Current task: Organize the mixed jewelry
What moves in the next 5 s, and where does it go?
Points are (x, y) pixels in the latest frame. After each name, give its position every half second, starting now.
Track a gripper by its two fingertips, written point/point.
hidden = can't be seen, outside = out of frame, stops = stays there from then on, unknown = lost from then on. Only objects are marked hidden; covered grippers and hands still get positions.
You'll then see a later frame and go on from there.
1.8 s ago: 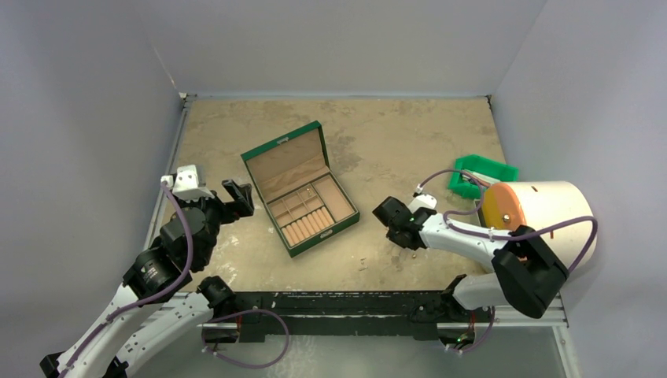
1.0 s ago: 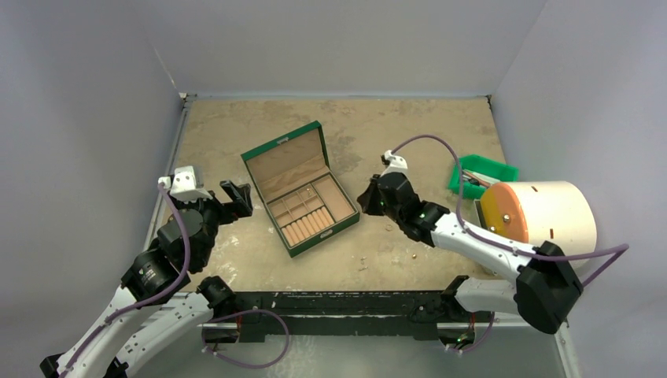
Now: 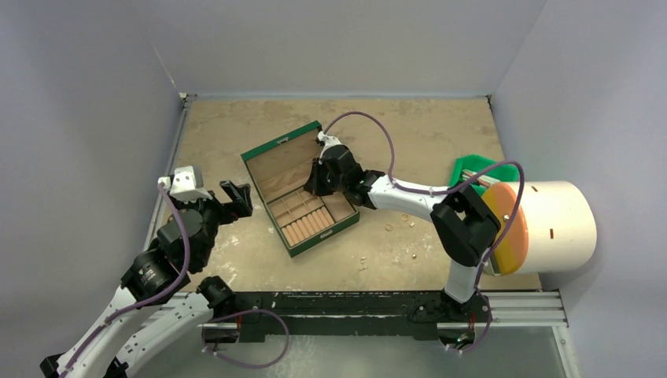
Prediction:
small gold earring: (363, 258) (363, 258) (363, 258) (363, 258) (363, 258) (363, 258) (363, 258) (363, 257) (363, 255) (358, 244) hidden
robot's right gripper: (305, 187)/(305, 187) (304, 191)/(305, 191) (306, 189)/(309, 189) (326, 187)/(330, 187) (355, 214)/(360, 214) (362, 250)/(367, 250) (363, 257)/(367, 257) (363, 255)/(363, 255) (363, 253)/(363, 253) (359, 240)/(359, 240) (342, 217)/(342, 217)

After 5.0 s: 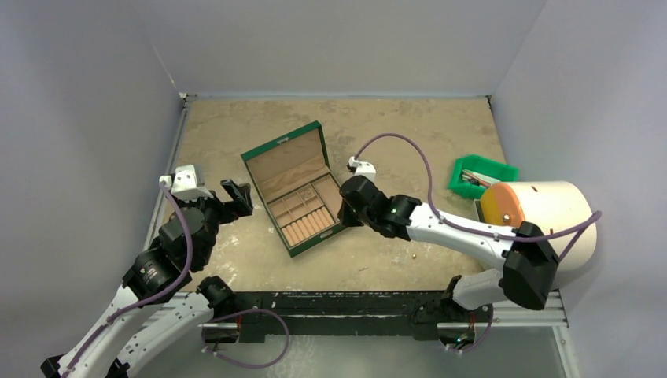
robot's right gripper: (339, 215)/(339, 215) (316, 199)/(316, 199) (313, 198)/(313, 198) (312, 200)/(313, 200) (314, 202)/(318, 201) (338, 215)/(343, 215) (358, 246)/(363, 246) (365, 260)/(370, 260) (366, 263)/(371, 263) stops

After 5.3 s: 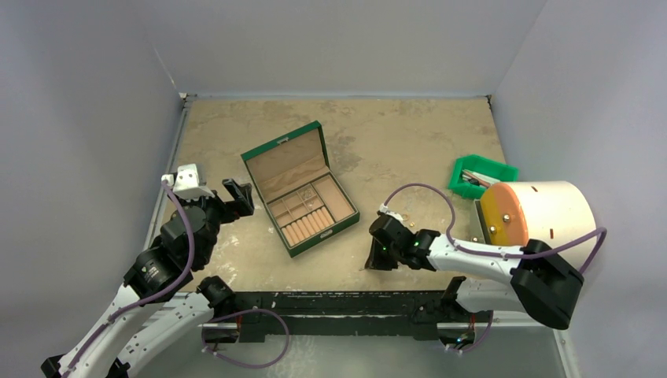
thin gold earring: (363, 269) (360, 257) (344, 232) (326, 213) (321, 208) (315, 204) stops
robot's right gripper: (366, 266)/(366, 266) (366, 259)/(366, 259) (346, 225)/(346, 225) (324, 204)/(324, 204) (318, 200)/(318, 200) (316, 200)/(316, 200) (316, 199)/(320, 199) (339, 194)/(344, 194) (388, 210)/(393, 211) (409, 218)/(415, 220) (411, 223)/(414, 224)

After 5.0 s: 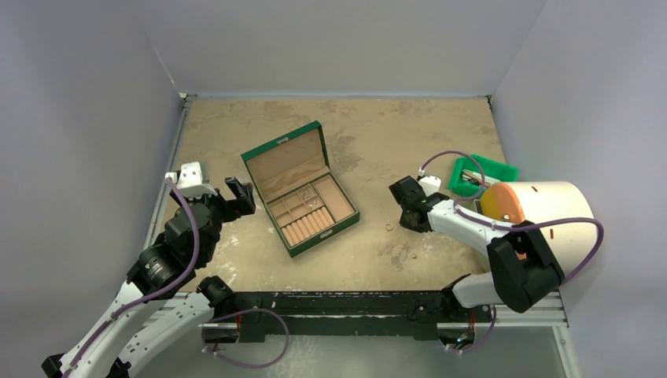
robot's right gripper: (411, 223)/(414, 224) (412, 223)/(412, 223) (411, 219)/(411, 219) (397, 204)/(397, 204) (359, 198)/(359, 198) (308, 199)/(308, 199) (297, 207)/(297, 207) (296, 211)/(296, 211) (295, 210)/(297, 209) (321, 198)/(325, 196) (370, 216)/(376, 216)

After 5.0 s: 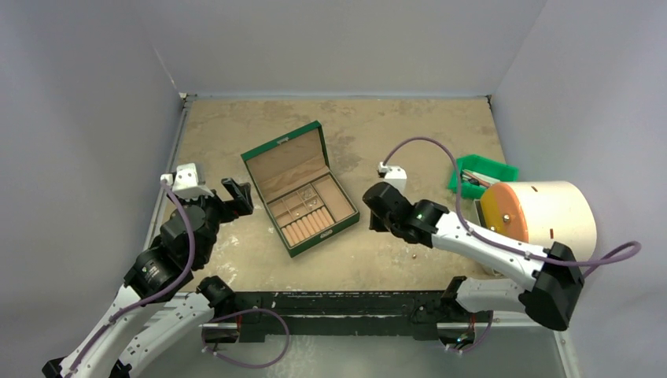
robot's right gripper: (372, 218)/(379, 218) (398, 242)/(412, 246) (408, 245)/(422, 252) (408, 248)/(418, 253) (408, 251)/(415, 254) (408, 251)/(411, 253) (407, 251)/(411, 254) (408, 255)/(414, 258) (405, 256)/(409, 259) stops

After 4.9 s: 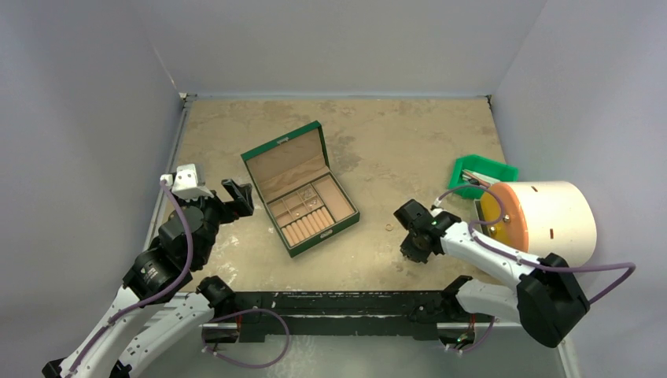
robot's right gripper: (407, 254)/(408, 256) (405, 248)/(406, 249) (384, 217)/(386, 217) (338, 196)/(339, 196) (306, 204)/(306, 204) (301, 208)/(301, 208) (300, 209)/(302, 209) (315, 203)/(318, 203) (362, 208)/(366, 208) (393, 219)/(399, 220) (403, 210)/(409, 211)

